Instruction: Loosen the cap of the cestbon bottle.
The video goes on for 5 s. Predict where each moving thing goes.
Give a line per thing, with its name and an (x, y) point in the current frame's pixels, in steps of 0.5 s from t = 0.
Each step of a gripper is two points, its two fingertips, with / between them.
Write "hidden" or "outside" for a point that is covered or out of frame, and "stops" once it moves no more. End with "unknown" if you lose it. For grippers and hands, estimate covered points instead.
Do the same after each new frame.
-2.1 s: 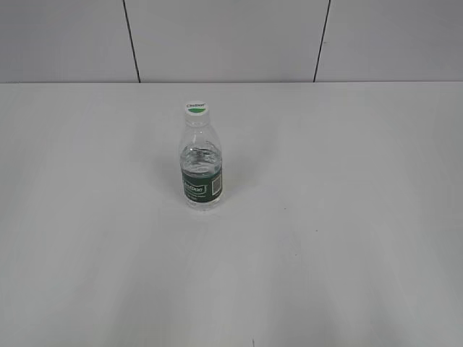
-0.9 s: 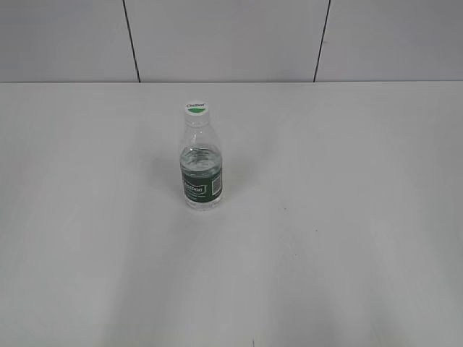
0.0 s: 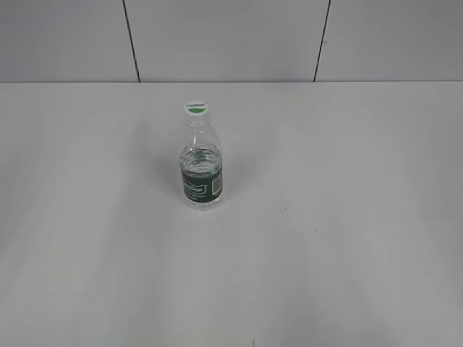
robot's left gripper: outside outside (17, 108)/(45, 112) (100, 140)/(120, 151) (153, 153)/(164, 173) (165, 149)/(171, 174) (201, 166)/(206, 192) (211, 160)/(219, 184) (211, 163)/(220, 185) stops
robot's right gripper: outside outside outside (407, 41)/(450, 26) (382, 50)/(421, 33) (368, 41)/(404, 24) (359, 36)/(393, 19) (355, 39)/(389, 20) (355, 39)/(389, 21) (354, 40)/(387, 23) (352, 21)/(379, 6)

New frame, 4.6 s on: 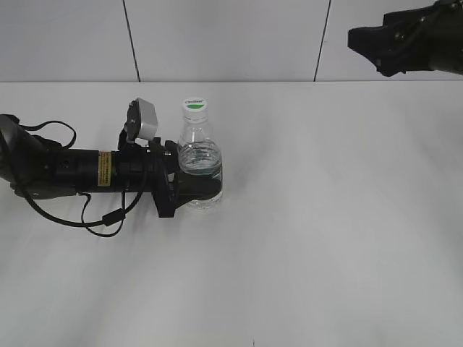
clear water bottle with green label: (200, 161) (200, 163) (201, 165) (201, 166) (201, 167) (201, 167) (201, 168) stops
white and green bottle cap: (195, 108) (195, 110) (196, 112) (197, 113) (197, 113) (197, 114) (197, 115) (197, 115) (197, 116) stops
robot's left gripper: (213, 166)/(219, 183) (213, 166)/(219, 183) (215, 171)/(220, 189) (215, 171)/(220, 190) (215, 172)/(220, 190) (215, 172)/(220, 190) (216, 173)/(220, 191) stops
robot's right gripper: (354, 38)/(384, 22) (337, 10)/outside outside outside outside (423, 47)/(455, 30) (324, 57)/(344, 35) (228, 105)/(238, 75) (215, 73)/(238, 52) (176, 56)/(213, 59) (189, 90)/(222, 89)

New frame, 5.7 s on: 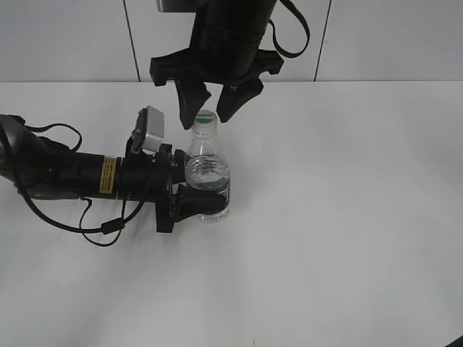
robot's right gripper: (187, 123)/(218, 117) (187, 124)/(218, 118) (190, 123)/(215, 118) (193, 124)/(213, 117) (199, 127)/(210, 113) (205, 129)/(205, 111) (205, 133)/(209, 106) (189, 113)/(228, 100) (183, 110)/(226, 105) (184, 116)/(221, 112) (187, 122)/(218, 119)

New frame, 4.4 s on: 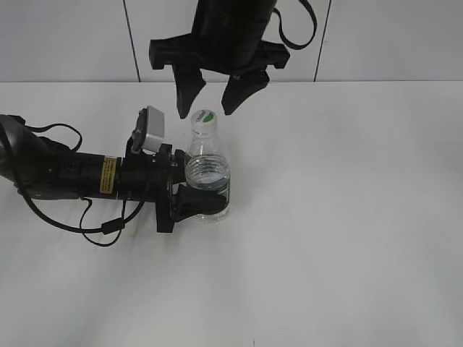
robot's right gripper: (184, 113)/(222, 109) (185, 122)/(219, 118) (192, 123)/(213, 118) (199, 127)/(203, 111) (202, 128)/(200, 110) (204, 127)/(202, 109) (206, 129)/(202, 107) (196, 117)/(203, 88) (182, 101)/(218, 91) stops

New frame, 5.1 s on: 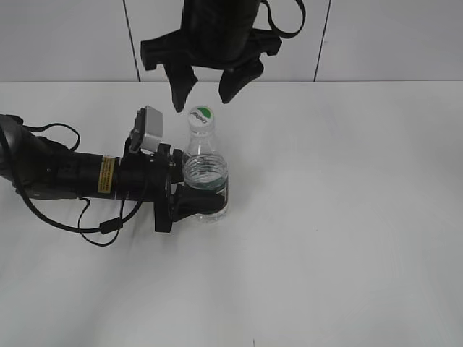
white and green bottle cap: (201, 118) (202, 118) (202, 118) (203, 117) (205, 106) (207, 79) (256, 54) (353, 35) (361, 98) (355, 155) (344, 165)
robot's right gripper: (180, 105)/(220, 97) (185, 118)/(224, 109) (193, 117)/(215, 112) (196, 122)/(210, 108) (209, 124)/(200, 106) (200, 88)/(193, 68) (239, 61)/(249, 45) (345, 36)/(364, 32) (371, 117)/(389, 114) (343, 151)/(359, 151) (335, 161)/(350, 161)

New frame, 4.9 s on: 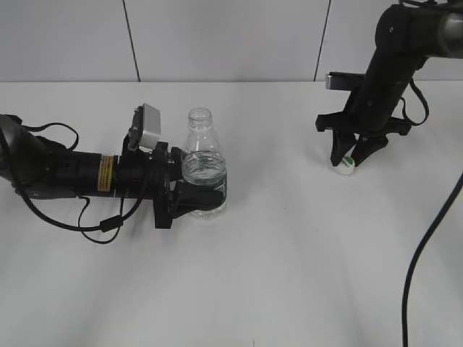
robot's left gripper: (218, 176)/(222, 195) (218, 175)/(222, 194) (218, 175)/(222, 194) (218, 175)/(222, 194) (204, 179)/(206, 207) (152, 134)/(157, 151) (71, 48)/(99, 53) outside outside outside outside
robot's right gripper: (337, 163)/(352, 163) (330, 161)/(354, 160) (332, 160)/(363, 159) (341, 140)/(374, 138) (339, 134)/(372, 133) (352, 90)/(387, 89) (371, 40)/(410, 40) (377, 24)/(417, 25) (377, 24)/(417, 25) (380, 21)/(420, 21) (430, 57)/outside

